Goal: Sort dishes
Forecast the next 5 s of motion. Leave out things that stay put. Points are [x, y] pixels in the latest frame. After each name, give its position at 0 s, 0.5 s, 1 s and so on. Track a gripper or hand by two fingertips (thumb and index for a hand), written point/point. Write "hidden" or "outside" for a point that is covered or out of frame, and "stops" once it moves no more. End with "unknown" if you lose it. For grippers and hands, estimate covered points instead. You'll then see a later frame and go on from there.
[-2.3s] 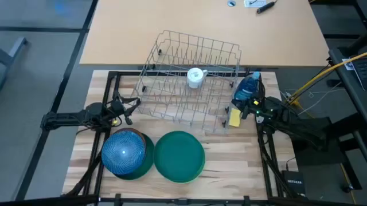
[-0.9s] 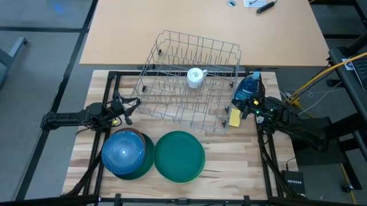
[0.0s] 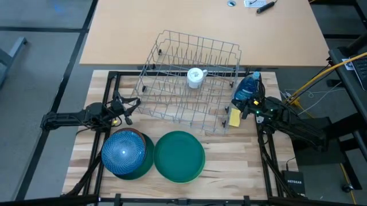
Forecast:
dark green plate: [179, 157] [179, 157] [179, 157] [179, 157] [179, 157] [179, 157] [179, 157] [179, 156] [179, 154] [179, 153] [181, 133]
robot's left gripper: [138, 99]/[140, 104] [138, 99]/[140, 103] [137, 98]/[138, 102] [145, 120]/[143, 125] [161, 147]/[158, 152] [162, 159]/[158, 167] [160, 165]/[155, 171] [161, 162]/[157, 168] [160, 165]/[160, 165] [163, 169]/[163, 169] [169, 166]/[169, 166]

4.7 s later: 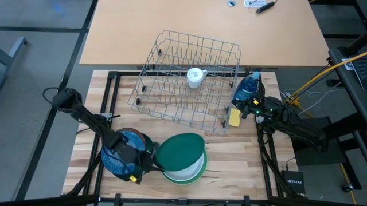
dark green plate: [179, 152] [182, 120] [185, 88] [178, 55] [163, 42] [173, 38] [170, 39] [169, 42] [167, 46] [166, 46] [164, 46]
human hand: outside outside outside outside outside outside [130, 196]/[139, 193] [130, 194]/[140, 193] [126, 194]/[138, 193] [115, 196]/[127, 195] [103, 198]/[116, 196]
robot's left gripper: [165, 171]/[165, 171] [173, 154]/[173, 154] [175, 107]/[175, 107] [172, 62]/[172, 62] [159, 48]/[159, 48] [168, 41]/[168, 41] [168, 42]/[168, 42] [167, 45]/[167, 45] [167, 53]/[168, 53] [157, 51]/[160, 52] [148, 46]/[151, 46]

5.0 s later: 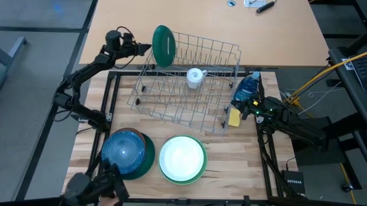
robot's left gripper: [148, 46]/[151, 46] [160, 81]/[160, 84] [167, 134]/[164, 141] [175, 167]/[172, 175] [182, 171]/[180, 178] [183, 168]/[181, 176] [184, 165]/[182, 173] [181, 164]/[179, 171] [179, 154]/[179, 162] [181, 148]/[181, 155] [180, 147]/[180, 154]
robot's right gripper: [231, 104]/[231, 103] [230, 105]/[231, 104] [232, 104]/[233, 103] [233, 110]/[233, 109] [241, 106]/[240, 105] [254, 99]/[253, 97] [228, 107]/[227, 105] [206, 142]/[206, 140] [200, 157]/[199, 155] [198, 162]/[197, 157] [203, 167]/[198, 159]

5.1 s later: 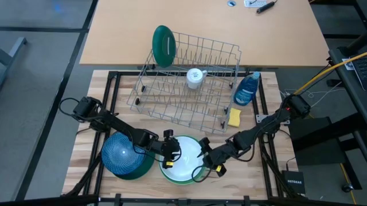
white plate: [181, 158] [181, 158] [180, 157] [179, 155] [178, 154] [177, 153] [176, 152] [178, 147] stops
light green plate: [183, 160] [183, 159] [182, 158] [180, 157] [179, 156] [178, 155] [177, 153] [178, 148] stops
robot's left gripper: [180, 147]/[180, 154] [180, 147]/[180, 154] [179, 150]/[179, 156] [180, 149]/[180, 156] [179, 150]/[179, 156] [180, 150]/[180, 156] [181, 151]/[181, 157] [182, 154]/[181, 161] [174, 157]/[174, 164] [173, 160]/[172, 167] [169, 161]/[168, 168]
robot's right gripper: [202, 165]/[198, 157] [204, 164]/[199, 157] [201, 163]/[197, 155] [199, 163]/[195, 156] [195, 161]/[192, 156] [194, 161]/[194, 160] stops

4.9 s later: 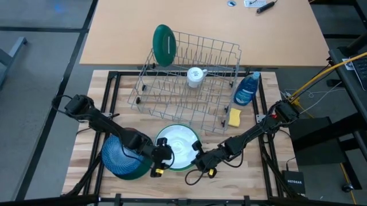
white plate: [177, 146] [177, 146] [177, 145] [176, 144] [173, 143] [176, 142] [183, 140] stops
light green plate: [178, 148] [178, 147] [177, 146] [177, 145] [175, 143] [177, 143] [183, 141] stops
robot's left gripper: [171, 160]/[170, 167] [166, 159]/[165, 166] [166, 158]/[164, 165] [166, 158]/[163, 164] [166, 158]/[162, 164] [167, 154]/[163, 160] [169, 146]/[167, 152] [169, 147]/[166, 153] stops
robot's right gripper: [191, 162]/[191, 162] [191, 160]/[191, 160] [192, 158]/[192, 158] [192, 155]/[192, 155] [191, 151]/[191, 151] [191, 152]/[191, 152] [191, 152]/[191, 152] [191, 147]/[191, 147] [205, 134]/[205, 134] [204, 136]/[204, 136] [203, 137]/[203, 137]

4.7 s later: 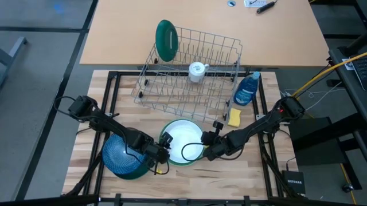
white plate: [182, 141] [183, 142] [183, 142] [185, 140] [187, 141] [188, 144] [189, 144] [189, 143] [190, 142] [191, 141] [191, 133]
light green plate: [182, 142] [182, 143] [182, 143] [183, 141] [186, 142] [187, 144] stops
robot's left gripper: [170, 149]/[166, 154] [171, 149]/[166, 154] [169, 151]/[168, 152] [172, 155]/[171, 155] [177, 158]/[177, 158] [180, 159]/[180, 159] [180, 157]/[180, 157] [181, 157]/[181, 157] [181, 156]/[181, 156] [183, 155]/[183, 155] [182, 145]/[182, 145]
robot's right gripper: [204, 136]/[204, 136] [202, 139]/[202, 139] [201, 143]/[201, 143] [199, 144]/[199, 144] [201, 144]/[201, 144] [203, 146]/[203, 146] [207, 159]/[207, 159] [205, 162]/[205, 162] [208, 165]/[208, 165] stops

